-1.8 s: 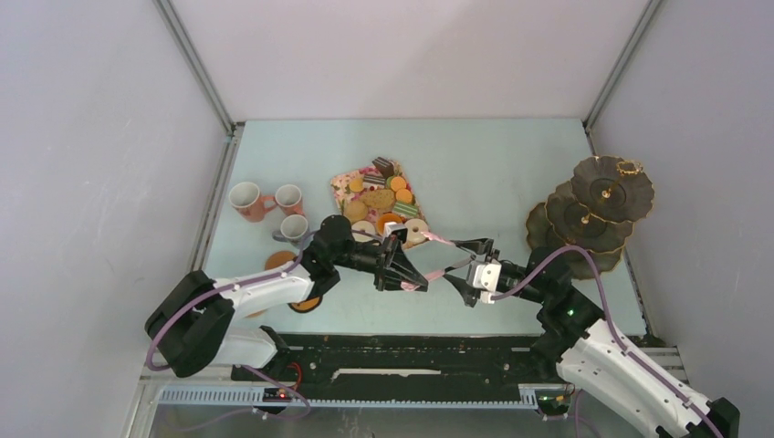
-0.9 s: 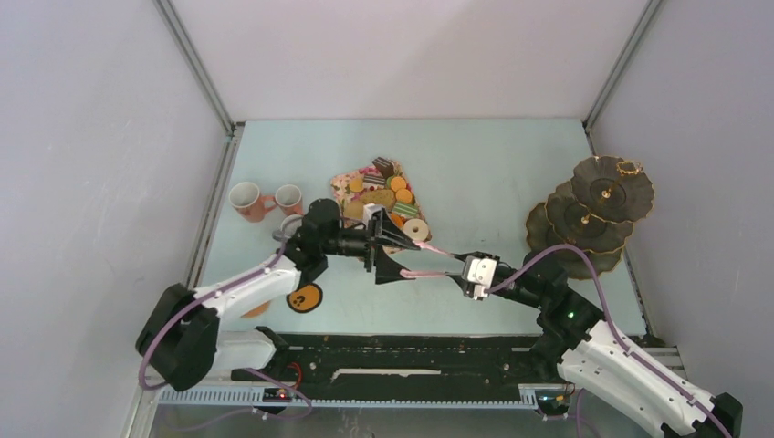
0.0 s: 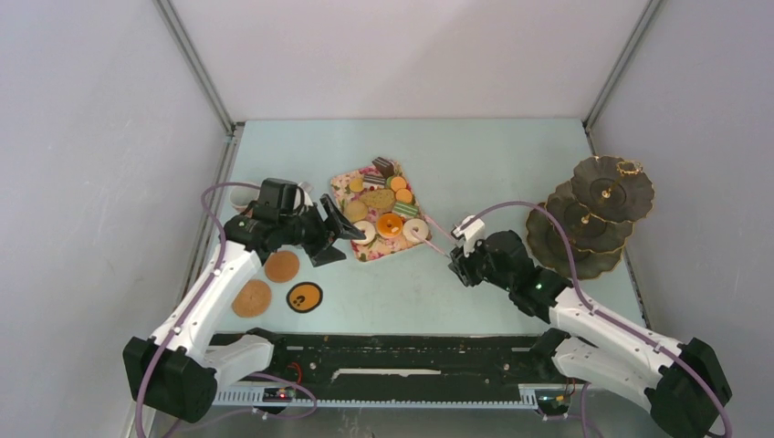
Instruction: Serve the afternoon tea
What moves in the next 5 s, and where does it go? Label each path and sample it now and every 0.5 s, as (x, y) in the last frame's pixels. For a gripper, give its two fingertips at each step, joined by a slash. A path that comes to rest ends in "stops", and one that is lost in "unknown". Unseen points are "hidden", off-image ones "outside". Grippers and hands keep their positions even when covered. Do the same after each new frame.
pink-tipped tongs: (440, 240) (440, 237) (440, 236) (438, 236) (434, 235) (431, 233) (427, 232) (425, 231) (452, 230) hidden hidden
white donut: (416, 230) (416, 230) (416, 230) (416, 230) (414, 230) (413, 229) (412, 229) (410, 229) (441, 222) hidden hidden
robot's left gripper: (346, 255)/(363, 237) (344, 256)/(363, 238) (333, 245)/(354, 228) (310, 233)/(337, 218) (299, 211)/(330, 202) (303, 208)/(335, 201) (303, 208)/(335, 201) (303, 208)/(335, 201) (302, 207)/(335, 201) (308, 208)/(341, 203) (311, 209)/(344, 205)
robot's right gripper: (450, 265)/(458, 257) (453, 259)/(461, 253) (450, 260)/(458, 254) (450, 256)/(459, 251) (449, 261)/(459, 253) (446, 254)/(458, 244) (441, 254)/(451, 245) (439, 253)/(448, 245) (448, 250)/(458, 242) (495, 260)/(509, 262) (523, 278)/(535, 286)

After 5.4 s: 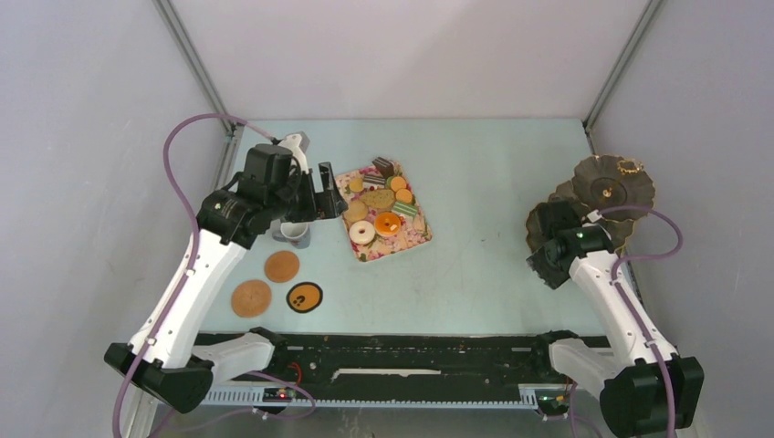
pink-tipped tongs: hidden hidden hidden hidden (529, 276) (527, 276) (520, 272) (505, 265) (488, 256) (476, 250) (474, 250)
robot's right gripper: (537, 270)/(547, 280) (533, 271)/(543, 280) (530, 268)/(544, 281) (531, 267)/(545, 279) (512, 271)/(542, 293) (513, 275)/(535, 291) (518, 281)/(526, 287) (500, 278)/(505, 281) (481, 270)/(487, 272) (465, 261)/(496, 266) (460, 256)/(493, 262)

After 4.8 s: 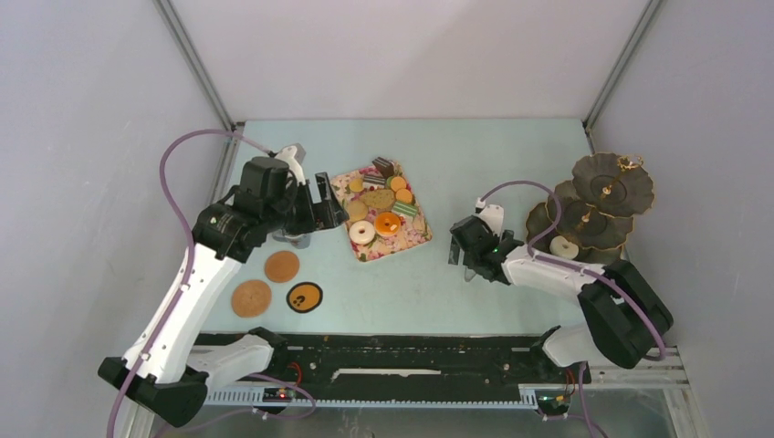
pink-tipped tongs: (474, 250) hidden hidden hidden (470, 253) (455, 252) (439, 252) (414, 243) (411, 240) (406, 236) (408, 233)
robot's left gripper: (315, 221)/(346, 216) (312, 218)/(341, 212) (308, 224)/(336, 219) (305, 228)/(333, 222) (308, 236)/(335, 228) (314, 240)/(341, 231) stops
robot's right gripper: (460, 253)/(494, 258) (457, 250)/(488, 258) (464, 252)/(479, 258) (462, 264)/(475, 265) (472, 257)/(481, 260) (465, 257)/(472, 258) (435, 253)/(441, 256) (413, 245)/(420, 250) (410, 242)/(418, 248) (406, 237)/(413, 244) (404, 232)/(410, 239)

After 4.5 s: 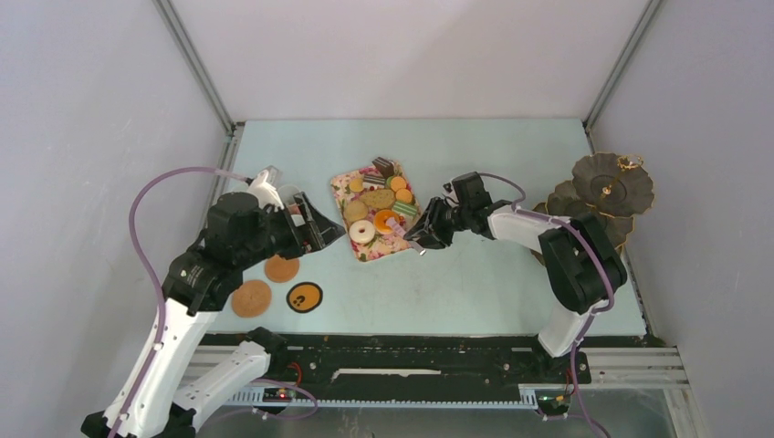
pink-tipped tongs: (406, 236) (408, 233) (409, 229) (410, 226) (410, 227) (403, 230) (399, 226) (398, 237) (401, 235) (413, 228) (476, 237)
orange donut: (387, 221) (386, 220) (385, 219) (385, 218) (385, 218) (385, 218) (385, 218) (385, 218) (386, 216) (398, 208) (470, 210)
robot's right gripper: (406, 237)/(412, 244) (404, 231)/(410, 239) (404, 231)/(409, 238) (409, 225)/(413, 231) (410, 229)/(415, 234) (404, 232)/(412, 242) (399, 227)/(407, 237) (398, 239)/(409, 245) (404, 240)/(405, 240) (407, 231)/(407, 231) (483, 245)/(483, 245)

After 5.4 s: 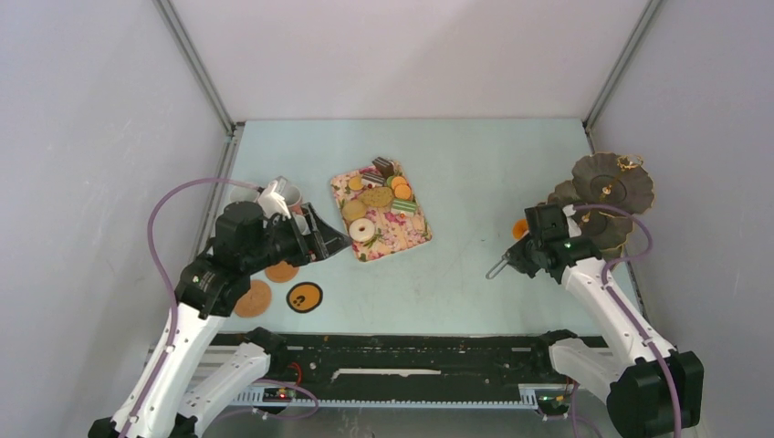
pink-tipped tongs: (512, 255) (520, 246) (524, 241) (524, 241) (525, 242) (525, 244) (523, 245) (465, 249) (394, 250) (386, 250) (382, 249)
orange donut: (525, 230) hidden hidden hidden hidden hidden hidden hidden (553, 225) hidden hidden
robot's right gripper: (508, 259)/(508, 259) (521, 246)/(521, 246) (520, 240)/(523, 246) (518, 239)/(523, 247) (518, 239)/(524, 248) (519, 243)/(525, 253) (516, 243)/(523, 252) (457, 266)/(466, 268) (390, 253)/(398, 258) (381, 251)/(389, 257) (380, 254)/(388, 261)

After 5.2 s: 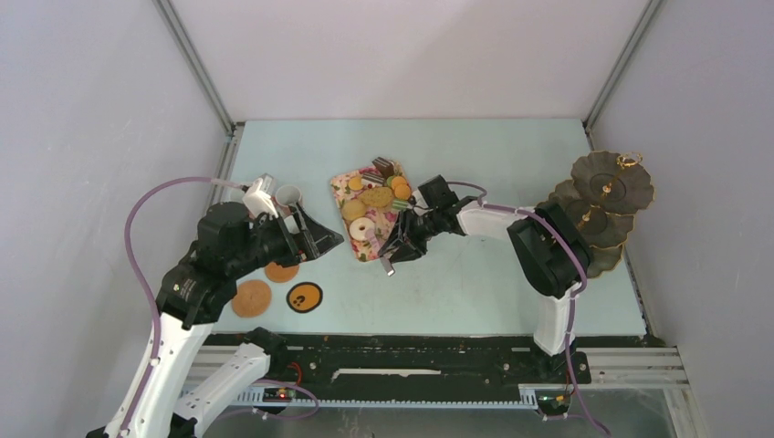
pink-tipped tongs: (380, 249) (379, 247) (379, 245) (379, 248) (380, 251) (375, 256) (372, 261) (366, 264) (362, 265) (365, 248) (365, 246)
robot's left gripper: (318, 243)/(342, 236) (318, 243)/(342, 236) (320, 243)/(343, 235) (327, 248)/(350, 239) (353, 259)/(365, 240) (362, 258)/(372, 239) (365, 255)/(368, 248) (364, 253)/(364, 253) (363, 251)/(363, 251) (364, 236)/(364, 236) (365, 235)/(365, 235)
robot's right gripper: (380, 254)/(387, 260) (379, 249)/(386, 256) (379, 248)/(386, 255) (383, 252)/(390, 258) (377, 253)/(385, 258) (370, 260)/(377, 264) (367, 262)/(376, 265) (361, 265)/(376, 270) (359, 263)/(382, 270) (353, 258)/(369, 276) (356, 252)/(365, 266)

